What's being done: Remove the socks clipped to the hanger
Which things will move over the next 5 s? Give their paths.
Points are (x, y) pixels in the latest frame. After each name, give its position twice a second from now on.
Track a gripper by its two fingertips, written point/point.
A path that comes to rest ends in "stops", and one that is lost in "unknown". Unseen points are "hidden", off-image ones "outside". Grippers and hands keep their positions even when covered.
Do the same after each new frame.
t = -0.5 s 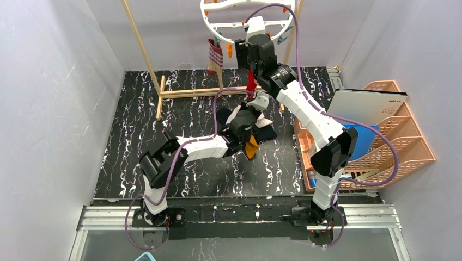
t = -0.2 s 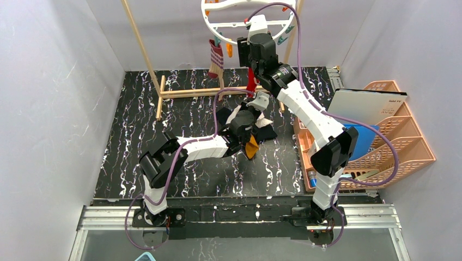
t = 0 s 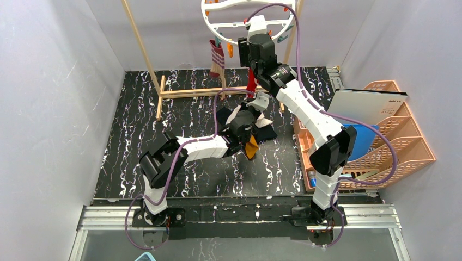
red sock: (251, 83) (254, 99) (257, 116) (251, 122) (237, 109) (224, 100) (217, 102) stops
striped maroon and beige sock: (217, 62) (217, 61) (217, 59) (218, 60) (223, 64) (227, 70) stops
robot's left gripper: (251, 100)/(251, 100) (250, 100)/(251, 100) (250, 102)/(251, 102) (231, 103)/(252, 111) (207, 84)/(227, 89) (199, 83)/(218, 85) (205, 82)/(221, 86) (203, 84)/(219, 85) (208, 84)/(222, 83) (215, 79)/(226, 82) (218, 73)/(228, 78)
robot's right gripper: (244, 53)/(258, 50) (248, 52)/(255, 50) (249, 49)/(254, 48) (250, 49)/(255, 48) (257, 47)/(262, 47) (258, 48)/(272, 46) (262, 50)/(284, 48) stops

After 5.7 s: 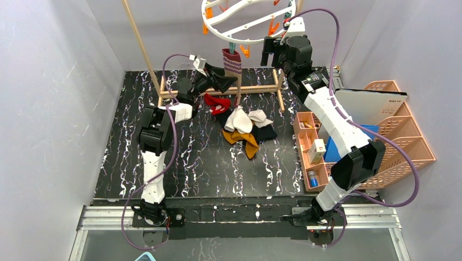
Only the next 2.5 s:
robot's left gripper: (231, 71)/(237, 78) (240, 75)/(240, 75) (241, 86)/(241, 87) stops
robot's right gripper: (264, 52)/(286, 50) (263, 52)/(286, 51) (248, 70)/(266, 61) (232, 76)/(245, 63) (228, 70)/(241, 59) (226, 63)/(239, 54)

